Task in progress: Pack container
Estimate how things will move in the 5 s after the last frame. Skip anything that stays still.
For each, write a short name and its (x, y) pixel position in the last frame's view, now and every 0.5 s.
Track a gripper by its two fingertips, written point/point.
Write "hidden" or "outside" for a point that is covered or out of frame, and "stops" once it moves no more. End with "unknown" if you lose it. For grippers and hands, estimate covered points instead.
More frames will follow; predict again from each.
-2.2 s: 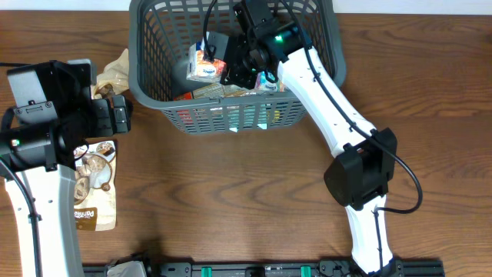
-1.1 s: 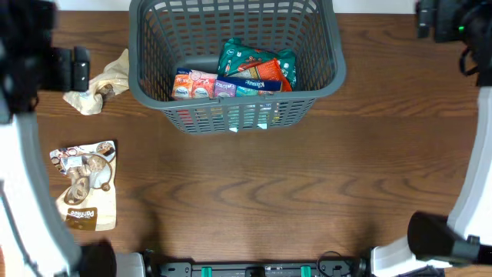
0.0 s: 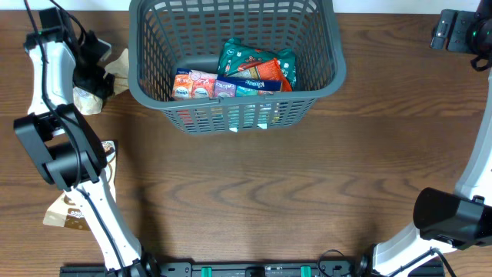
crumpled beige pouch: (101, 85) (101, 83) (101, 82) (121, 53) (147, 18) (208, 38) (231, 58) (225, 62) stops
robot's left gripper: (75, 76)/(106, 92) (75, 81)/(106, 96) (90, 88)/(102, 93) (82, 71)/(85, 71) (87, 1)/(91, 2) (217, 27)/(218, 29) (216, 49)/(221, 66) outside/(166, 28) (15, 131)/(86, 129) (24, 217)/(86, 196) (49, 200)/(96, 179)
robot's right gripper: (444, 29)/outside (440, 37)/outside (439, 41)/(490, 48) (439, 41)/(490, 48) (439, 42)/outside (438, 45)/(490, 51) (437, 49)/(490, 54) (437, 48)/(490, 53) (436, 47)/(489, 52) (434, 48)/(486, 52) (433, 50)/(485, 55)

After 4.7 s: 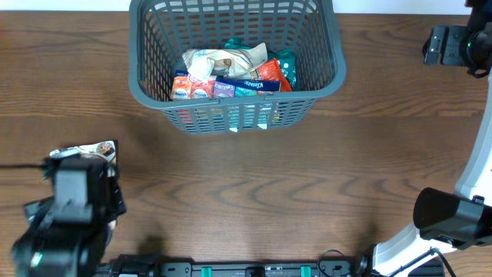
cream and brown printed food pouch: (84, 186) (84, 186) (83, 186) (82, 185) (84, 161) (90, 103) (95, 45) (161, 47) (227, 49) (266, 50) (265, 50)
robot's left gripper: (48, 204)/(101, 187) (40, 196)/(81, 172) (48, 174)/(89, 166) (64, 176)/(100, 171) (77, 176)/(92, 173) (89, 149)/(91, 148) (77, 15)/(79, 16) (212, 0)/(213, 3) (256, 29)/(257, 38) (251, 20)/(259, 43) outside/(178, 26)
robot's right gripper: (433, 48)/(486, 53) (432, 51)/(485, 56) (432, 51)/(485, 56) (432, 52)/(484, 57) (432, 52)/(484, 57) (432, 53)/(484, 57) (432, 53)/(484, 57) (432, 52)/(484, 57) (430, 52)/(482, 56) (432, 44)/(483, 48) (428, 9)/(477, 12)

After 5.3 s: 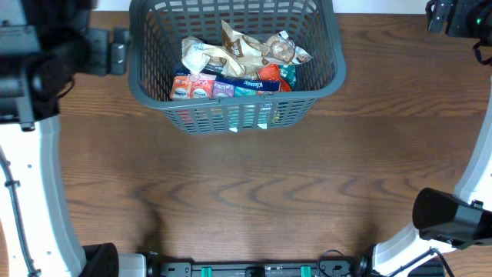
robot's left gripper: (60, 36)/(118, 45) (67, 77)/(120, 82) (87, 139)/(137, 143) (86, 157)/(137, 158) (97, 160)/(144, 161) stops
robot's right gripper: (435, 8)/(489, 11) (407, 33)/(460, 37) (398, 77)/(452, 81) (365, 128)/(413, 129) (351, 157)/(393, 158) (351, 158)/(393, 158) (358, 171)/(406, 169) (347, 152)/(390, 150) (342, 155)/(384, 153) stops

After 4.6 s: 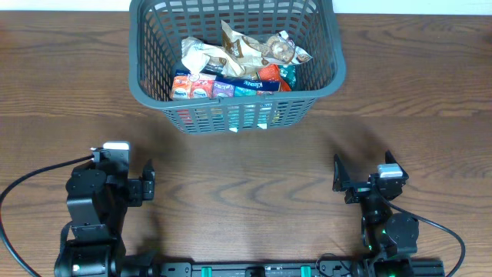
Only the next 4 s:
robot's left gripper: (97, 160)/(144, 161) (97, 160)/(144, 161) (113, 172)/(159, 174) (129, 155)/(170, 158) (135, 157)/(176, 161) stops

